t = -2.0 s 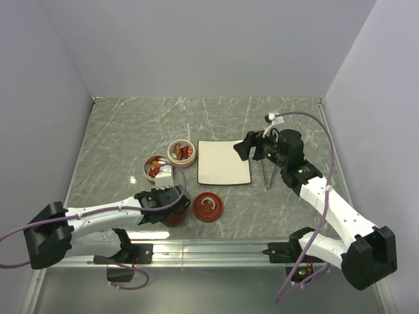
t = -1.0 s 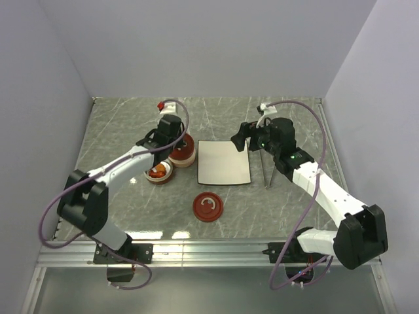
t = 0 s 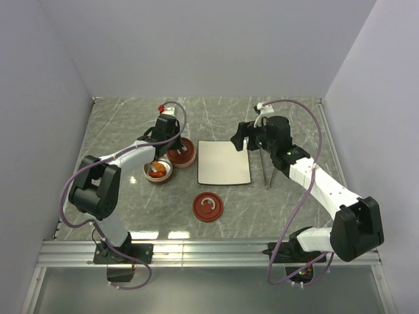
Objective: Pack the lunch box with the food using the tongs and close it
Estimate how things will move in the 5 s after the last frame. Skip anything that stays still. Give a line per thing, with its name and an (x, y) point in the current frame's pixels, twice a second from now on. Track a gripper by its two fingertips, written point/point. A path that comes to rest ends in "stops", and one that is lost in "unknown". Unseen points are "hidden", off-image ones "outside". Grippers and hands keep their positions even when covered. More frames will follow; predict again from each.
red round lid with white handle: (208, 207) (208, 207) (208, 207) (208, 207) (208, 207) (208, 207) (208, 207) (207, 207) (206, 209) (205, 210) (191, 187)
robot's left gripper: (181, 142)/(181, 142) (182, 142)/(183, 142) (182, 142)/(182, 142) (176, 141)/(189, 140) (168, 134)/(186, 132) (145, 136)/(165, 131) (132, 133)/(152, 126) (130, 134)/(150, 127) (130, 134)/(150, 127) (126, 135)/(145, 127) (116, 138)/(135, 128)
robot's right gripper: (231, 139)/(248, 135) (231, 139)/(248, 135) (231, 139)/(248, 135) (231, 139)/(248, 135) (230, 140)/(246, 135) (205, 167)/(218, 159) (201, 190)/(211, 181) (202, 204)/(212, 195) (205, 206)/(209, 202) (207, 208)/(207, 208) (195, 185)/(195, 185)

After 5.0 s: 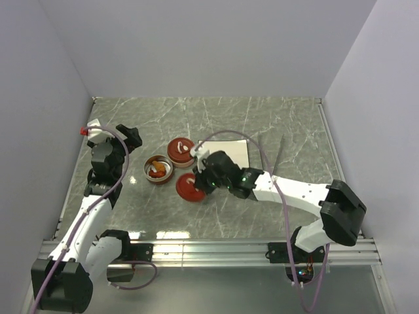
red round lid with white handle: (191, 187) (164, 162) (161, 165) (160, 166) (159, 164) (159, 166) (158, 168) (156, 165) (154, 159) (155, 153) (155, 152)
red steel-lined bowl with food: (158, 169) (158, 169) (158, 169) (158, 169) (158, 169) (158, 169) (158, 169) (156, 167) (154, 161) (155, 156) (155, 155)
robot's right gripper: (195, 185)/(195, 185) (167, 161)/(167, 161) (163, 161)/(163, 161) (163, 163)/(163, 163) (161, 161)/(161, 161) (159, 164)/(159, 164) (157, 165)/(157, 165) (156, 163)/(156, 163) (154, 156)/(154, 156) (156, 150)/(156, 150) (154, 153)/(158, 149)

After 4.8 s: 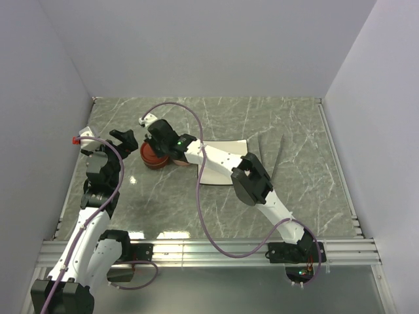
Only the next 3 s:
robot's right gripper: (155, 149)/(155, 149) (154, 156)/(164, 148) (164, 144)/(176, 135) (240, 136)/(255, 134) (272, 126)/(287, 129) (269, 130)/(284, 132) (268, 130)/(284, 132)

